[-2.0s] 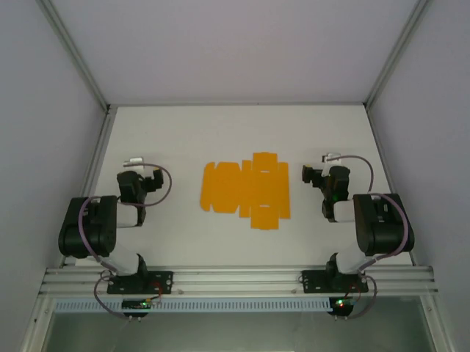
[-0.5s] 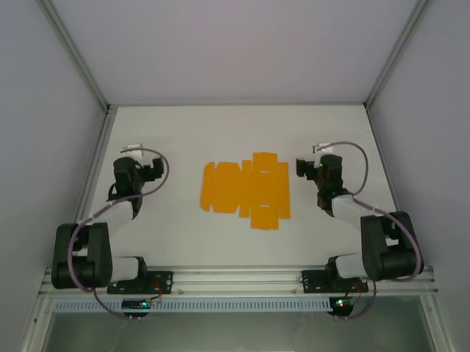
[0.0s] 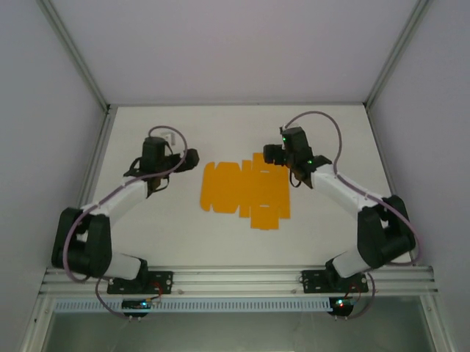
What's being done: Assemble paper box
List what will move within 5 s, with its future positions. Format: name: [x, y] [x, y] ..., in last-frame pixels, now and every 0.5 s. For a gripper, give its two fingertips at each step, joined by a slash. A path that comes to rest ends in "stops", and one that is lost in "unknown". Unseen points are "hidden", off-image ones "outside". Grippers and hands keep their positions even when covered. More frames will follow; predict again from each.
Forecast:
orange paper box: [246, 190] [246, 189] [246, 187] [246, 184] [244, 174] [242, 153] [240, 143] [239, 160] [237, 182] [233, 196] [232, 197]
robot's left gripper: [171, 156]/[194, 152] [197, 178]/[217, 173] [202, 182]/[220, 176] [211, 175]/[216, 169] [215, 164]/[215, 164] [205, 141]/[205, 140] [203, 136]/[203, 136] [177, 149]/[193, 141] [168, 167]/[189, 158] [195, 140]/[213, 134] [216, 144]/[232, 140]
robot's right gripper: [270, 147]/[291, 147] [273, 181]/[283, 183] [272, 179]/[281, 181] [273, 176]/[281, 178] [271, 175]/[285, 178] [287, 152]/[295, 155] [282, 150]/[284, 151] [278, 155]/[279, 155] [268, 167]/[268, 167] [253, 163]/[253, 163] [248, 160]/[249, 160]

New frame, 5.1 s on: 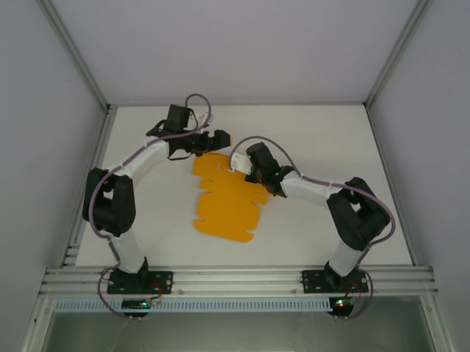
orange paper box: [232, 197] [231, 192] [230, 190] [230, 187] [232, 181] [233, 176] [231, 175] [232, 178] [234, 182] [240, 189] [244, 195]
robot's left gripper: [217, 146]/[233, 142] [225, 150]/[236, 144] [232, 144]/[240, 136] [191, 150]/[210, 145] [177, 169]/[197, 164] [191, 163]/[206, 159] [212, 164]/[220, 163] [222, 165]/[222, 164] [217, 168]/[217, 167] [216, 175]/[219, 170] [187, 166]/[207, 157]
robot's right gripper: [249, 159]/[249, 159] [250, 157]/[250, 156] [251, 157]/[251, 157] [261, 149]/[261, 149] [263, 148]/[263, 148] [262, 148]/[263, 148] [258, 147]/[259, 147] [259, 150]/[259, 149] [247, 166]/[247, 166] [246, 169]/[246, 169] [258, 163]/[258, 163]

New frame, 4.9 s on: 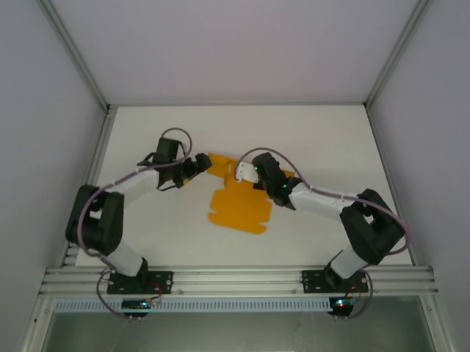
orange paper box: [245, 194] [244, 198] [243, 198] [244, 196] [245, 193] [244, 190] [242, 186] [241, 188] [239, 188] [240, 188] [242, 185]
robot's left gripper: [192, 175]/[210, 163] [191, 153]/[208, 161] [206, 165]/[212, 170] [210, 168]/[212, 170] [215, 164]/[215, 164] [209, 155]/[213, 155] [210, 160]/[214, 160] [212, 155]/[212, 155] [208, 156]/[208, 156] [209, 161]/[209, 161] [211, 162]/[211, 162]
robot's right gripper: [258, 164]/[258, 164] [253, 165]/[253, 165] [251, 165]/[251, 165] [251, 164]/[251, 164] [253, 161]/[253, 161] [250, 157]/[250, 156] [252, 158]/[252, 158] [251, 159]/[251, 159] [247, 158]/[247, 158] [249, 158]/[249, 156] [258, 157]/[259, 154]

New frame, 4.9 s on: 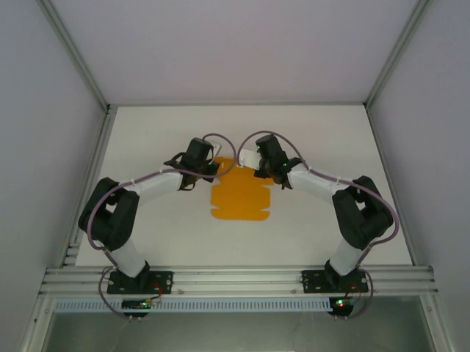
orange paper box: [242, 187] [242, 179] [242, 178] [241, 166] [245, 175] [244, 181] [243, 187] [242, 193] [243, 192] [247, 192] [249, 193]
robot's left gripper: [211, 162]/[211, 162] [196, 154]/[216, 161] [168, 140]/[190, 137] [191, 152]/[209, 150] [189, 159]/[206, 157] [184, 163]/[202, 160] [197, 165]/[214, 163] [180, 157]/[199, 152] [192, 168]/[209, 166] [206, 177]/[220, 179] [211, 183]/[225, 188]
robot's right gripper: [257, 159]/[258, 154] [258, 153]/[258, 152] [254, 152]/[254, 151] [254, 141]/[254, 140] [260, 147]/[260, 146] [257, 168]/[257, 167] [253, 161]/[253, 160] [255, 160]/[255, 160] [254, 162]/[254, 161] stops

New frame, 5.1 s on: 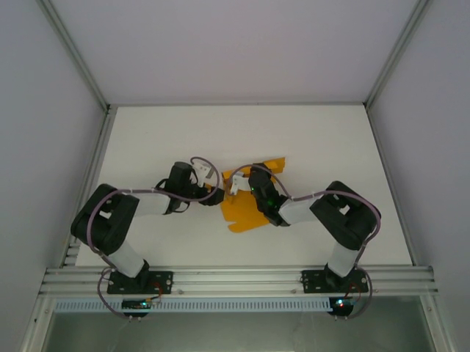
robot's left gripper: [211, 185]/[225, 190] [217, 181]/[229, 187] [221, 175]/[233, 181] [219, 176]/[234, 183] [212, 175]/[227, 181] [216, 173]/[216, 173] [218, 172]/[218, 172] [219, 171]/[220, 171] stops
robot's right gripper: [257, 164]/[257, 163] [257, 163]/[257, 162] [260, 164]/[260, 163] [260, 162]/[261, 162] [259, 162]/[259, 161] [260, 164]/[262, 157] [262, 168]/[264, 161] [260, 165]/[262, 159] [261, 164]/[262, 157] [261, 167]/[264, 150] [265, 165]/[266, 158]

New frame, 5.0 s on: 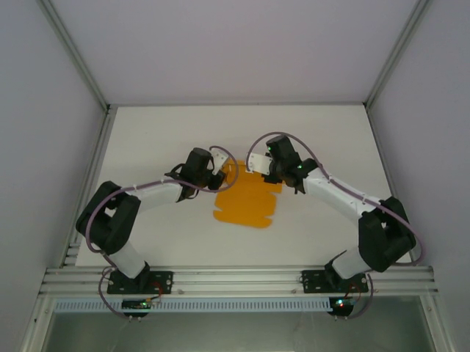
orange paper box: [248, 194] [246, 191] [245, 187] [244, 186] [244, 186] [243, 186] [243, 182] [244, 178] stops
robot's left gripper: [223, 171]/[223, 171] [221, 170]/[222, 170] [206, 168]/[225, 178] [166, 167]/[188, 162] [201, 165]/[214, 168] [218, 165]/[227, 169] [226, 159]/[232, 162] [221, 155]/[231, 159] [225, 152]/[233, 159] [232, 155]/[236, 158] [234, 153]/[234, 153]
robot's right gripper: [265, 166]/[266, 158] [264, 162]/[264, 162] stops

